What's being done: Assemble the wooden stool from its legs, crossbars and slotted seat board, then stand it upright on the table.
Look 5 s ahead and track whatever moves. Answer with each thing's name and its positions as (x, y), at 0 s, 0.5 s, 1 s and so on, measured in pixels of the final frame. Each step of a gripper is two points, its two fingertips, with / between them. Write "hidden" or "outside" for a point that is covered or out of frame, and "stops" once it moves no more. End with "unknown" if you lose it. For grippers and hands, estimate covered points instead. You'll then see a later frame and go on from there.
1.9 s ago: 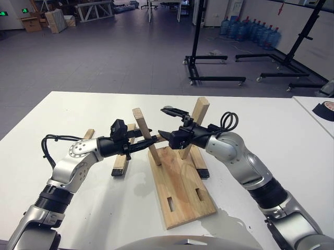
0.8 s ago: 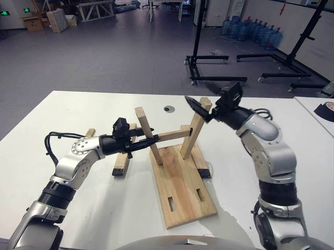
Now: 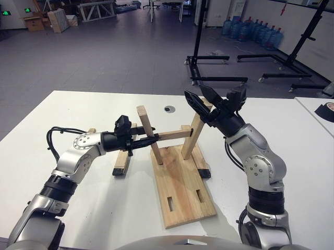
slotted wooden seat board: (181, 183) (181, 183) (181, 181) (181, 181) (182, 180) (181, 179) (174, 178) (168, 176) (168, 176) (168, 174) (169, 170)
wooden stool leg: (150, 135) (151, 135) (152, 133) (153, 133) (154, 134) (152, 132) (151, 128) (152, 123) (151, 123) (150, 123) (148, 121)
wooden stool leg: (197, 129) (197, 129) (197, 128) (197, 128) (198, 127) (196, 126) (195, 126) (196, 127) (196, 127) (194, 124) (191, 121)
short wooden crossbar: (174, 135) (175, 134) (175, 133) (175, 134) (176, 133) (175, 132) (172, 130) (173, 128) (173, 128) (172, 126) (169, 123)
left gripper: (155, 129)/(160, 138) (156, 128)/(161, 137) (157, 126)/(161, 134) (158, 127)/(162, 136) (158, 127)/(163, 136) (156, 135)/(161, 146) (149, 145)/(157, 159) (147, 141)/(155, 154) (147, 141)/(155, 154) (147, 140)/(155, 153) (145, 139)/(154, 151)
right gripper: (200, 85)/(185, 91) (201, 85)/(185, 91) (199, 85)/(183, 92) (200, 84)/(184, 91) (200, 83)/(184, 91) (197, 84)/(180, 95) (194, 88)/(178, 102) (208, 97)/(195, 111) (211, 122)/(201, 134) (193, 141)/(184, 155) (191, 137)/(182, 151)

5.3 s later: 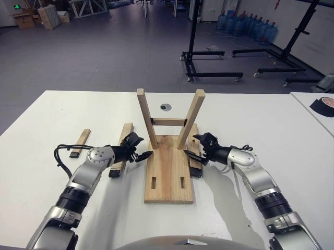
short wooden crossbar: (81, 144) hidden (82, 144) (84, 144) (76, 108) (159, 119) (169, 130) (170, 127) (180, 127) (206, 146) (209, 133)
left gripper: (144, 139)/(153, 152) (97, 126)/(112, 133) (68, 151)/(84, 151) (77, 149)/(87, 151) (69, 119)/(80, 119) (145, 126)/(150, 135) (153, 133)/(159, 142) (154, 130)/(160, 139) (146, 125)/(155, 135) (130, 124)/(141, 134) (124, 126)/(135, 133)
right gripper: (193, 136)/(183, 150) (206, 129)/(191, 138) (201, 135)/(186, 140) (198, 135)/(184, 140) (190, 135)/(177, 141) (184, 123)/(177, 122) (179, 117)/(174, 112) (180, 116)/(175, 112) (191, 116)/(187, 113) (213, 134)/(207, 133) (218, 124)/(212, 123)

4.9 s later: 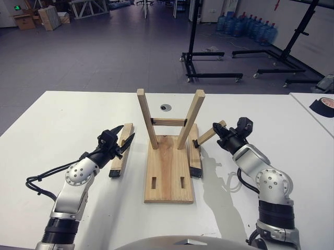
short wooden crossbar: (209, 134) (207, 132) (211, 131) (219, 131) (221, 129) (221, 130) (221, 130) (221, 130) (221, 130) (221, 130) (218, 104)
wooden stool leg: (195, 151) (196, 150) (204, 149) (217, 148) (217, 147) (217, 147) (217, 147) (217, 147) (217, 147) (217, 147) (194, 122)
left gripper: (124, 126)/(135, 133) (125, 126)/(136, 134) (125, 127)/(136, 135) (125, 128)/(136, 135) (125, 128)/(136, 136) (125, 126)/(136, 134) (125, 126)/(135, 133) (124, 125)/(135, 133) (115, 128)/(128, 134) (117, 127)/(129, 133) (130, 120)/(137, 128)
right gripper: (219, 124)/(213, 123) (215, 122)/(208, 122) (217, 122)/(210, 121) (224, 123)/(216, 122) (224, 140)/(214, 140) (231, 113)/(220, 113) (244, 93)/(229, 92) (257, 73)/(239, 72) (241, 128)/(222, 128) (228, 149)/(212, 149) (209, 132)/(196, 137)

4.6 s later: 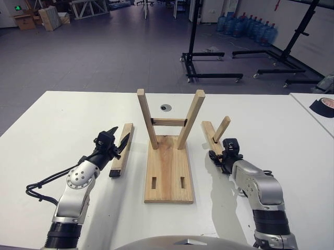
short wooden crossbar: (221, 130) (217, 97) (213, 65) (192, 99) (183, 112) (180, 116) (175, 138) (174, 150) (175, 155) (176, 160) (178, 164)
wooden stool leg: (217, 147) (189, 116) (161, 85) (150, 123) (145, 135) (143, 135) (143, 143) (143, 150) (143, 156) (144, 158) (146, 161)
left gripper: (118, 127)/(130, 133) (133, 118)/(139, 127) (148, 109)/(148, 121) (147, 108)/(146, 119) (142, 105)/(141, 113) (142, 107)/(142, 115) (149, 122)/(152, 134) (151, 132)/(154, 145) (152, 138)/(154, 152) (155, 141)/(157, 156) (158, 146)/(159, 162)
right gripper: (225, 151)/(210, 151) (205, 127)/(192, 134) (184, 104)/(173, 116) (173, 132)/(165, 148) (169, 143)/(161, 160) (172, 148)/(164, 167) (180, 158)/(173, 176) stops

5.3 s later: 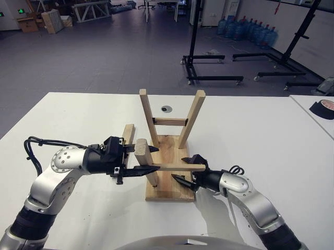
slotted wooden seat board: (170, 168) (174, 164) (176, 162) (176, 162) (173, 159) (170, 157) stops
wooden stool leg: (149, 119) (152, 117) (153, 116) (153, 116) (152, 113) (152, 111) stops
wooden stool leg: (192, 119) (193, 116) (194, 114) (194, 114) (192, 113) (192, 112) stops
short wooden crossbar: (170, 122) (172, 119) (173, 118) (173, 118) (171, 116) (172, 114) stops
short wooden crossbar: (178, 167) (181, 163) (185, 161) (186, 160) (179, 156) (174, 153) stops
wooden stool leg: (147, 164) (152, 162) (155, 161) (156, 161) (148, 153) (144, 148) stops
wooden stool leg: (122, 150) (122, 150) (122, 150) (122, 150) (122, 150) (122, 150) (122, 150) (122, 150) (122, 150) (119, 143) (116, 117)
left gripper: (159, 149)/(160, 167) (162, 148)/(164, 165) (149, 164)/(153, 181) (119, 120)/(130, 132) (132, 91)/(144, 101) (138, 93)/(149, 102) (121, 87)/(130, 93) (119, 110)/(130, 114) (118, 132)/(130, 135) (113, 140)/(125, 141) (109, 116)/(121, 118)
right gripper: (181, 159)/(171, 174) (188, 158)/(176, 174) (203, 157)/(190, 171) (206, 160)/(194, 172) (196, 159)/(185, 171) (193, 156)/(181, 168) (195, 155)/(182, 166) (194, 155)/(182, 166) (194, 155)/(182, 166) (196, 156)/(184, 167) (205, 146)/(193, 156)

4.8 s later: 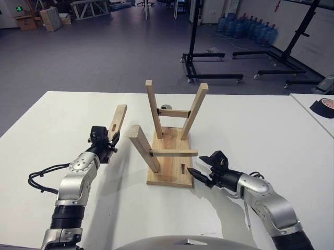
wooden stool leg: (113, 133) (120, 93) (133, 94) (172, 143) (171, 161) (171, 162) (189, 170) (219, 163) (221, 139) (213, 145) (208, 145)
left gripper: (108, 131)/(119, 132) (112, 93)/(125, 97) (121, 99)/(130, 109) (159, 141)/(166, 155) (161, 155)/(167, 170) (164, 154)/(168, 168) (163, 150)/(165, 167) (159, 147)/(160, 169) (159, 148)/(160, 167) (160, 148)/(161, 168) (161, 149)/(163, 169)
right gripper: (199, 157)/(187, 168) (213, 129)/(201, 138) (210, 108)/(208, 119) (199, 123)/(201, 137) (179, 136)/(185, 149) (177, 142)/(180, 152) (191, 152)/(195, 162) (218, 149)/(219, 161) (220, 128)/(220, 139) (210, 133)/(212, 144) (204, 133)/(207, 146)

